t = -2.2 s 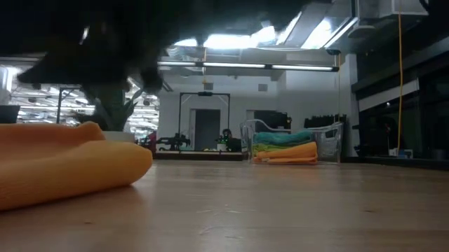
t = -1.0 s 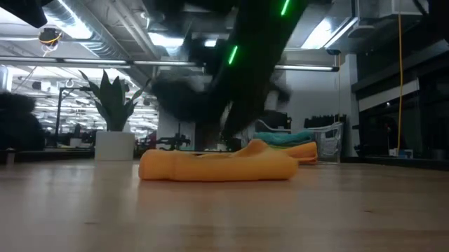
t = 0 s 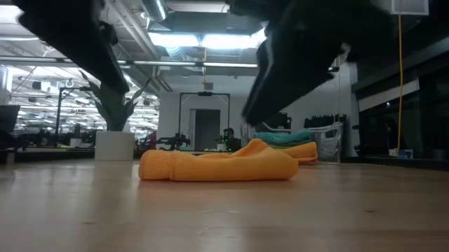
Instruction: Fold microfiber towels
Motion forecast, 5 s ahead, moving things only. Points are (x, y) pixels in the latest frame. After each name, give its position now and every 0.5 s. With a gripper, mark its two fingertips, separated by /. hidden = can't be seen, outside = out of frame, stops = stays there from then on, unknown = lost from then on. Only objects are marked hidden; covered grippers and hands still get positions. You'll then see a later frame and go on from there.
orange microfiber towel: (219, 164) (219, 164) (216, 164) (213, 163) (210, 163) (233, 140) (256, 117) (279, 94) (283, 116) (287, 129) (288, 129)
robot's left gripper: (123, 90)/(118, 85) (182, 115)/(186, 115) (187, 163)/(191, 165) (191, 170)/(194, 171) (192, 171)/(195, 171) (164, 82)/(165, 73) outside outside outside (147, 2)/outside (147, 2)/outside
robot's right gripper: (246, 124)/(243, 118) (229, 164)/(224, 147) (229, 183)/(225, 156) (224, 189)/(221, 168) (218, 196)/(218, 188) (223, 177)/(223, 175) (260, 82)/(260, 81) (274, 85)/(274, 84) (281, 119)/(281, 118) (283, 130)/(283, 126) (284, 120)/(282, 113)

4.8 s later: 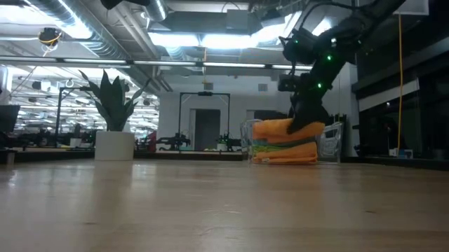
orange microfiber towel: (288, 130) (289, 131) (290, 136) (291, 139) (291, 139) (291, 139) (294, 141) stops
robot's left gripper: (147, 2)/outside (147, 2)/outside (147, 2)/outside (147, 2)/outside (148, 5)/outside (150, 14)/(148, 1) (149, 16)/(146, 2) (149, 16)/(146, 3) (133, 13)/(128, 0) (111, 9)/outside (101, 44)/(92, 34)
robot's right gripper: (285, 132)/(284, 124) (279, 112)/(279, 106) (298, 127)/(300, 121) (294, 120)/(299, 114) (301, 128)/(305, 122) (287, 110)/(294, 107) (301, 142)/(307, 137) (292, 106)/(299, 104) (288, 67)/(296, 76) (327, 47)/(328, 67) (334, 59)/(330, 77)

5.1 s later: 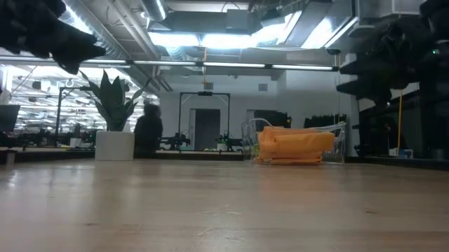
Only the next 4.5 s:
robot's left gripper: (103, 50)/(94, 40) (102, 44)/(89, 35) stops
robot's right gripper: (335, 71)/(332, 87) (336, 74)/(332, 87) (337, 78)/(332, 88) (341, 81)/(336, 89) (349, 61)/(340, 68) stops

